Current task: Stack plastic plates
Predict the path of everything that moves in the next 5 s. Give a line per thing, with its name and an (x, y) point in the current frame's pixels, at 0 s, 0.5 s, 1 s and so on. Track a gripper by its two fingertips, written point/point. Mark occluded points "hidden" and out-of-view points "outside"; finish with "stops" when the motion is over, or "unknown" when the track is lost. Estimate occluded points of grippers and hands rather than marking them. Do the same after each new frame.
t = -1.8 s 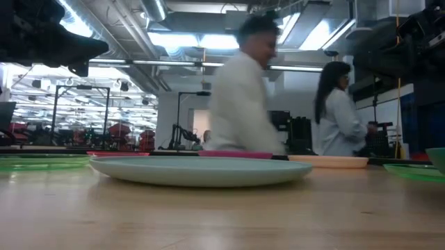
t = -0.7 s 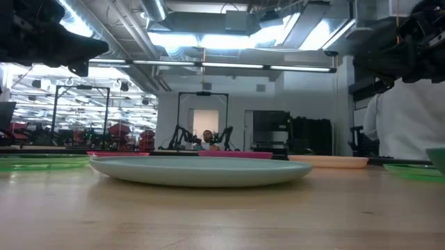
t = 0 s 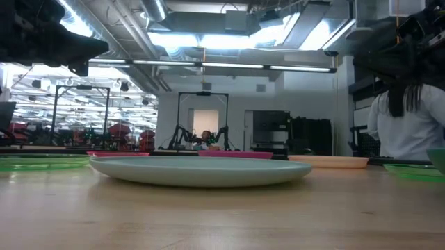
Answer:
robot's left gripper: (108, 47)/(107, 46) (108, 15)/(108, 14) (127, 12)/(127, 12) outside outside (312, 10)/(313, 7) (371, 57)/(399, 33) (401, 106)/(440, 85) (391, 120)/(428, 102) (417, 154)/outside (416, 179)/outside
robot's right gripper: (356, 59)/(356, 60) (355, 63)/(355, 63) (351, 73)/(350, 73) (348, 56)/(347, 56) (341, 44)/(341, 44) (356, 28)/(355, 29) outside outside outside outside outside

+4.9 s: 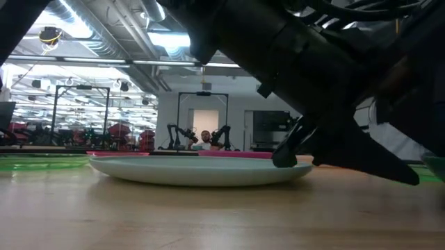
dark green deep plate: (438, 165) (433, 169) (429, 173) (424, 177) (414, 157) (396, 106) (386, 117) (364, 72) (317, 38) (262, 46) (228, 105)
robot's left gripper: (421, 175)/outside (418, 176)/(438, 171) (426, 166)/(427, 166) (416, 147)/(417, 147) (396, 129)/(397, 129) (378, 94)/(379, 93) (357, 83)/(358, 83) (336, 73)/(337, 73) (264, 57)/(264, 57) (200, 65)/(200, 64) (180, 107)/(181, 107)

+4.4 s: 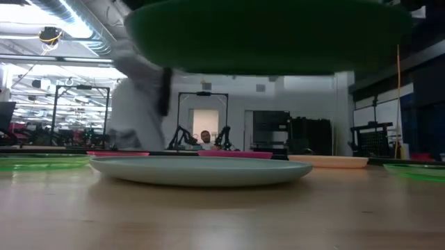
dark green deep plate: (268, 35) (234, 93) (207, 141) (204, 146) (202, 150) stops
robot's left gripper: (207, 56)/(207, 55) (183, 102)/(183, 102) (170, 120)/(171, 120) (164, 126)/(168, 125) (198, 69)/(204, 66) (206, 70)/(210, 67) (192, 60)/(194, 54) (197, 66)/(201, 62) (203, 72)/(206, 68) stops
robot's right gripper: outside outside outside outside (360, 3)/(359, 4) (319, 65)/(320, 67) (301, 96)/(303, 95) (278, 109)/(279, 107) (255, 131)/(255, 126) (251, 155)/(251, 149) (250, 159)/(250, 155)

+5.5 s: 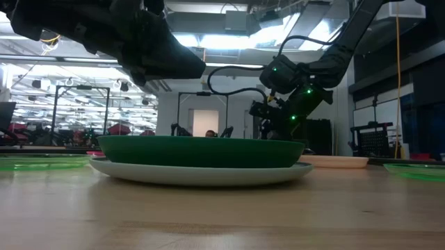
magenta plate: hidden hidden (236, 127) (226, 120) (217, 113) (216, 133) (221, 138) hidden hidden hidden hidden
robot's left gripper: (203, 74)/(206, 69) (203, 74)/(206, 69) (203, 74)/(205, 69) (203, 74)/(205, 69) (205, 62)/(207, 56) (203, 47)/(205, 40) (203, 46)/(204, 39) (203, 44)/(204, 36) stops
robot's right gripper: (250, 157)/(250, 157) (250, 154)/(250, 154) (239, 124)/(239, 124) (237, 109)/(237, 109) (250, 108)/(250, 108) (253, 133)/(253, 132) (251, 132)/(242, 129) (277, 86)/(265, 84) (291, 121)/(291, 117) (302, 149)/(307, 146) (301, 167)/(306, 164)

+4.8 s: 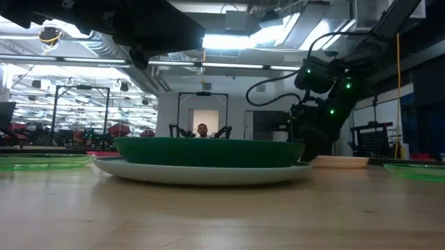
peach plate: (328, 162) (324, 162) (310, 161) (283, 147) (253, 127) (236, 115) (225, 128) hidden hidden hidden hidden
robot's right gripper: (301, 162)/(306, 159) (302, 167)/(305, 165) (299, 164)/(299, 164) (282, 147)/(282, 147) (265, 122)/(265, 122) (263, 104)/(262, 104) (252, 129)/(251, 129) (254, 136)/(244, 133) (283, 98)/(269, 100) (373, 140)/(362, 134) (426, 167)/(418, 158)

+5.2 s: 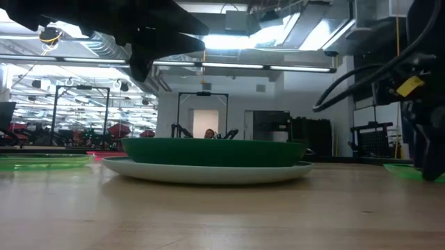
translucent green plate: (426, 172) (411, 169) (389, 167) (334, 129) (276, 109) (238, 120) (236, 130) hidden hidden hidden hidden
robot's left gripper: (207, 45)/(209, 33) (207, 46)/(209, 34) (207, 46)/(209, 33) (207, 46)/(209, 33) (207, 45)/(209, 33) (207, 43)/(209, 31) (206, 42)/(208, 30) (207, 43)/(209, 31) (212, 38)/(213, 26) (221, 43)/(223, 24) (139, 81)/(136, 70)
robot's right gripper: (428, 178)/(421, 169) (423, 177)/(421, 176) (404, 167)/(404, 167) (362, 123)/(362, 123) (296, 90)/(296, 90) (256, 114)/(256, 114) (249, 115)/(248, 114) (262, 76)/(253, 80) (315, 74)/(298, 78) (352, 70)/(332, 74) (369, 60)/(346, 67)

